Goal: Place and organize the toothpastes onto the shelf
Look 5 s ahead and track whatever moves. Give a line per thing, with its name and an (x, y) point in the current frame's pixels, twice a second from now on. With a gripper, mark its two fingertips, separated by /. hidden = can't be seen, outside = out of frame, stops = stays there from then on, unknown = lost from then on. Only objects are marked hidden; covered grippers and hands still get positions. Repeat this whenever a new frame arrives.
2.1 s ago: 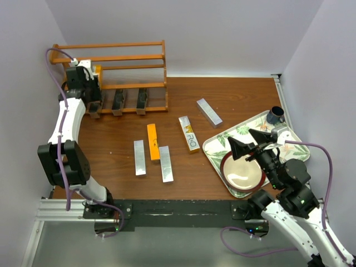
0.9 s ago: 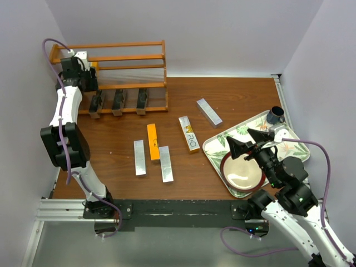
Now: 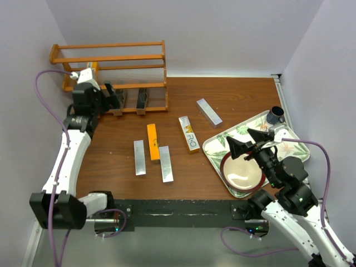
orange toothpaste box: (153, 142) (153, 142) (153, 142) (153, 142) (151, 142) (150, 140) (151, 137) (151, 130) (149, 109) (141, 89) (125, 81)
robot's left gripper: (97, 103)/(117, 97) (141, 135)/(159, 131) (147, 154)/(162, 150) (150, 156)/(159, 153) (148, 154)/(156, 151) (145, 158)/(156, 155) (146, 153)/(155, 152) (145, 146)/(154, 146) (146, 133)/(155, 134) (132, 110)/(142, 112) (116, 96)/(124, 99)
robot's right gripper: (227, 136)/(247, 128) (225, 136)/(245, 128) (225, 136)/(245, 128) (224, 135)/(243, 128) (224, 135)/(243, 128) (224, 135)/(243, 128) stops

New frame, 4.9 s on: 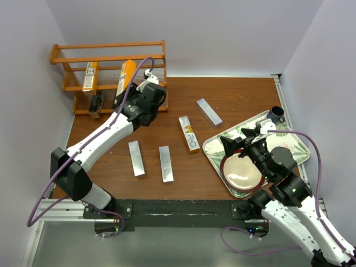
orange toothpaste box: (126, 81) (115, 81) (110, 80) (112, 78) stops
robot's left gripper: (117, 97)/(125, 101) (108, 91)/(114, 95) (105, 92)/(110, 96) (107, 85)/(112, 91) (107, 81)/(111, 87) (106, 82)/(110, 88) (105, 82)/(112, 92) (105, 83)/(113, 95) (108, 80)/(121, 92) (106, 77)/(128, 82) (118, 114)/(138, 116)

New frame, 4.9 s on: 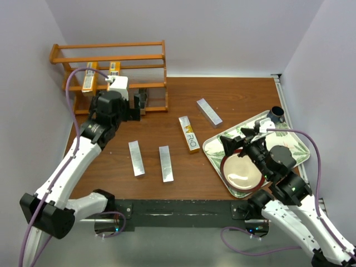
orange and silver toothpaste box: (189, 134) (189, 134) (189, 134) (189, 134) (189, 135) (190, 129) (193, 118) (196, 113) (198, 112) (198, 112) (194, 112)
robot's left gripper: (116, 107)/(138, 108) (115, 123)/(136, 125) (115, 125)/(135, 127) (116, 125)/(137, 127) (118, 125)/(138, 128) (128, 125)/(146, 129) (154, 128)/(167, 134) (173, 133)/(181, 137) (184, 132)/(189, 135) (191, 129)/(195, 130) (192, 129)/(194, 129)
robot's right gripper: (221, 136)/(240, 128) (195, 130)/(213, 124) (180, 127)/(196, 122) (182, 130)/(195, 126) (183, 130)/(191, 127) (181, 129)/(189, 128) (191, 108)/(197, 110) (198, 101)/(201, 103) stops

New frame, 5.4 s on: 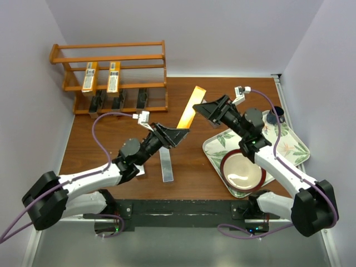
orange and silver toothpaste box: (190, 111) (166, 110) (150, 92) (144, 78) (142, 78) stops
robot's left gripper: (183, 128)/(188, 129) (155, 128)/(166, 129) (138, 104)/(150, 105) (138, 89)/(149, 91) (133, 86)/(144, 89) (133, 83)/(144, 85) (133, 84)/(145, 87) (129, 83)/(149, 86) (121, 101)/(142, 99) (128, 149)/(148, 147) (128, 173)/(146, 169)
robot's right gripper: (194, 105)/(200, 109) (198, 113)/(210, 114) (210, 119)/(227, 118) (214, 122)/(231, 120) (214, 122)/(231, 120) (214, 122)/(231, 120) (213, 122)/(231, 120) (213, 123)/(230, 121) (213, 125)/(230, 123) (212, 126)/(229, 124) (210, 129)/(227, 126)

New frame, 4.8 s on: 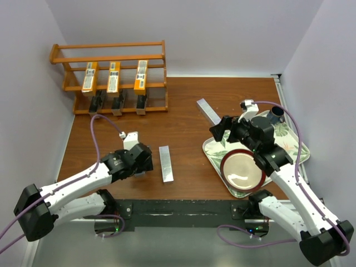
silver toothpaste box: (136, 159) (137, 158) (149, 148) (156, 142) (155, 143) (154, 144) (158, 106) (125, 58) (84, 45) (74, 46) (76, 46)
robot's left gripper: (129, 166)/(149, 163) (132, 174)/(144, 171) (143, 162)/(152, 163) (149, 155)/(159, 157) (148, 154)/(160, 156) (148, 155)/(157, 156) (152, 128)/(161, 129) (123, 69)/(133, 69) (79, 58)/(90, 58) (68, 60)/(78, 59) (72, 60)/(82, 60)
robot's right gripper: (211, 128)/(227, 126) (210, 129)/(227, 127) (210, 130)/(226, 128) (210, 131)/(226, 129) (209, 131)/(226, 129) (209, 131)/(226, 129) (209, 132)/(225, 129) (208, 134)/(224, 131) (200, 143)/(215, 139) (197, 146)/(211, 142) (196, 147)/(210, 143)

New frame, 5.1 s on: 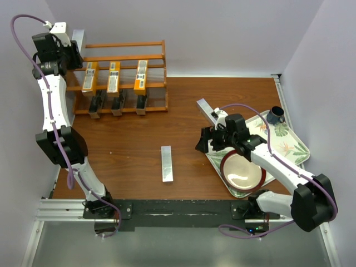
silver toothpaste box: (167, 164) (167, 164) (167, 164) (167, 164) (167, 164) (167, 164) (167, 164) (170, 164) (181, 149) (193, 134) (195, 132)
robot's left gripper: (72, 60)/(82, 60) (74, 61)/(85, 61) (70, 60)/(88, 59) (71, 46)/(96, 47) (82, 70)/(107, 68) (100, 122)/(121, 121) (106, 124)/(126, 125) (112, 124)/(131, 126) (127, 126)/(145, 131) (166, 141)/(182, 151) (189, 144)/(209, 152)
robot's right gripper: (196, 147)/(210, 143) (196, 147)/(210, 143) (196, 147)/(210, 143) (196, 146)/(210, 142) (197, 144)/(211, 139) (178, 148)/(194, 143) (159, 161)/(175, 154) (164, 160)/(173, 156) (176, 141)/(185, 140) (190, 127)/(198, 127) (190, 128)/(199, 128)

